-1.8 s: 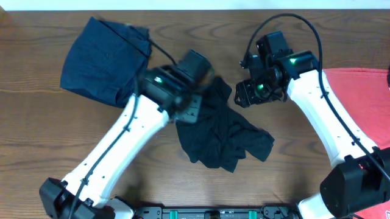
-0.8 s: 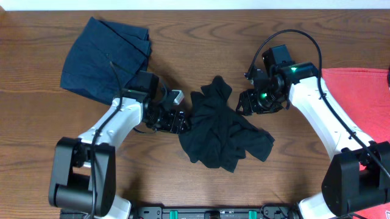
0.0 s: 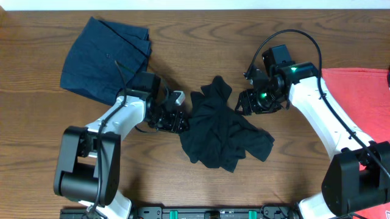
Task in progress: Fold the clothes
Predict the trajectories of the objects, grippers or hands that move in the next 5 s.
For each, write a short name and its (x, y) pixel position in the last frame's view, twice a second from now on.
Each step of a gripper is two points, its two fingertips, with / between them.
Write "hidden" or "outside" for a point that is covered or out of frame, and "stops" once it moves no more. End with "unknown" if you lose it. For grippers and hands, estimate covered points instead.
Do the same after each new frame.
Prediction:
robot's left gripper: (181, 128)/(189, 130) (177, 121)/(178, 121) (158, 117)/(176, 120) (174, 127)/(184, 128) (181, 134)/(182, 134) (174, 115)/(175, 115) (168, 110)/(169, 111) (153, 99)/(160, 102) (166, 104)/(181, 106) (178, 113)/(185, 115) (183, 123)/(184, 124)
robot's right gripper: (236, 111)/(251, 110) (236, 110)/(250, 109) (236, 118)/(251, 117) (236, 119)/(251, 119) (236, 118)/(250, 117) (236, 117)/(250, 116) (237, 118)/(253, 117) (232, 125)/(248, 123) stops

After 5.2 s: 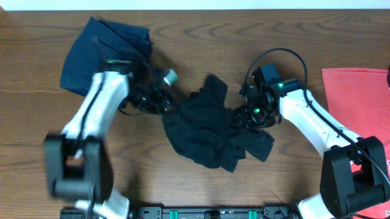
black T-shirt: (213, 125) (208, 125) (210, 120) (212, 117) (210, 118) (208, 120) (203, 124) (200, 125) (201, 125) (200, 126) (206, 131)
robot's left gripper: (176, 108)/(177, 108) (151, 101)/(151, 101) (146, 103)/(146, 103) (145, 105)/(146, 105) (143, 109)/(143, 109) (141, 123)/(142, 123) (153, 114)/(154, 114) (161, 114)/(161, 114) (158, 115)/(159, 115) (158, 117)/(158, 117) (156, 119)/(157, 119)
robot's right gripper: (233, 127)/(250, 126) (235, 139)/(248, 137) (268, 118)/(268, 118) (264, 115)/(276, 118) (264, 113)/(267, 114) (270, 112)/(270, 112) (250, 117)/(265, 119) (241, 118)/(241, 118) (255, 121)/(263, 123) (250, 124)/(255, 125) (269, 132)/(269, 132)

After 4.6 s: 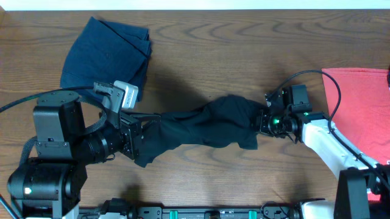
black T-shirt: (200, 126) (208, 133) (211, 137) (210, 136) (210, 135) (210, 135) (208, 135) (206, 136) stops
robot's left gripper: (158, 117)/(158, 117) (153, 122)/(154, 122) (136, 123)/(137, 123) (130, 121)/(139, 122) (135, 127)/(149, 128) (154, 149)/(170, 151) (155, 152)/(156, 152) (139, 143)/(153, 144) (149, 152)/(156, 152) (148, 131)/(149, 131) (142, 110)/(152, 111)
robot's right gripper: (251, 125)/(251, 125) (276, 138)/(276, 138) (269, 116)/(269, 116) (257, 123)/(257, 123) (259, 120)/(259, 120) (259, 120)/(259, 120) (259, 120)/(259, 120) (259, 120)/(259, 120) (259, 120)/(259, 120) (259, 122)/(259, 122) (257, 118)/(257, 118)

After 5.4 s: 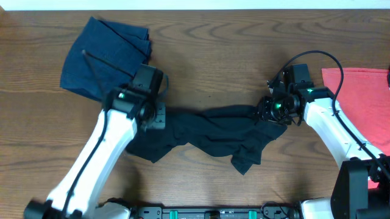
black T-shirt: (205, 133) (207, 133) (207, 133) (207, 133) (204, 136) (203, 137) (202, 137) (202, 137) (202, 134) (201, 130) (233, 126)
robot's left gripper: (145, 118)/(160, 120) (171, 141)/(179, 144) (165, 132)/(174, 136) (168, 136)/(169, 136) (152, 135)/(153, 135) (139, 139)/(140, 139) (139, 138)/(140, 139) (139, 138)/(140, 138) (135, 112)/(136, 113) (71, 109)/(72, 109) (137, 73)/(138, 73)
robot's right gripper: (252, 114)/(260, 116) (252, 113)/(260, 116) (251, 113)/(260, 116) (251, 113)/(260, 116) (258, 114)/(268, 117) (258, 109)/(271, 113) (246, 111)/(254, 113) (267, 103)/(267, 103) (317, 103)/(317, 103) (380, 100)/(380, 100) (361, 70)/(361, 70)

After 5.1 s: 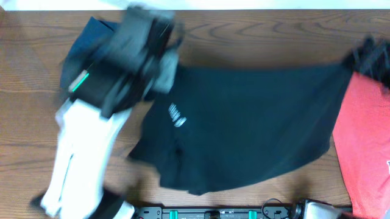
black T-shirt: (239, 125) (247, 68) (235, 37) (232, 70) (233, 85) (233, 89) (236, 90) (242, 92) stops
robot's left gripper: (154, 55)/(155, 56) outside (161, 61)/(162, 62) (163, 117)/(164, 118) (162, 136)/(174, 139) (154, 126)/(175, 132) (157, 116)/(179, 123) (157, 113)/(180, 120) (148, 119)/(173, 124) (157, 138)/(164, 139) (166, 141)/(166, 141)
robot's right gripper: (355, 45)/(355, 45) outside (336, 56)/(336, 56) (314, 116)/(314, 116) (314, 120)/(328, 127) (305, 85)/(315, 90) (305, 95)/(306, 95) (350, 107)/(350, 107) (329, 98)/(338, 109) (324, 117)/(334, 128) (311, 135)/(321, 145)

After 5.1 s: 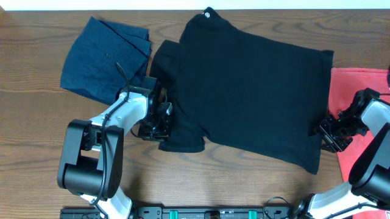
black T-shirt: (244, 93) (244, 95) (250, 106) (251, 108) (251, 108) (251, 108) (251, 108) (251, 108) (247, 110) (240, 113) (236, 115)
red garment: (369, 139) (369, 139) (368, 140) (368, 141) (368, 141) (371, 143) (374, 145) stops
robot's left gripper: (166, 141)/(166, 141) (165, 144)/(166, 144) (162, 159)/(168, 159) (164, 148)/(175, 147) (169, 121)/(179, 121) (169, 121)/(179, 121) (168, 119)/(181, 119) (160, 107)/(181, 108) (166, 127)/(167, 127) (147, 151)/(148, 150) (136, 146)/(154, 144)
robot's right gripper: (310, 136)/(319, 147) (320, 148)/(320, 148) (332, 156)/(335, 161) (351, 100)/(356, 106) (348, 102)/(348, 102) (360, 115)/(360, 115) outside (331, 87)/(336, 93) (319, 93)/(323, 97) (311, 91)/(317, 95) (314, 107)/(314, 108)

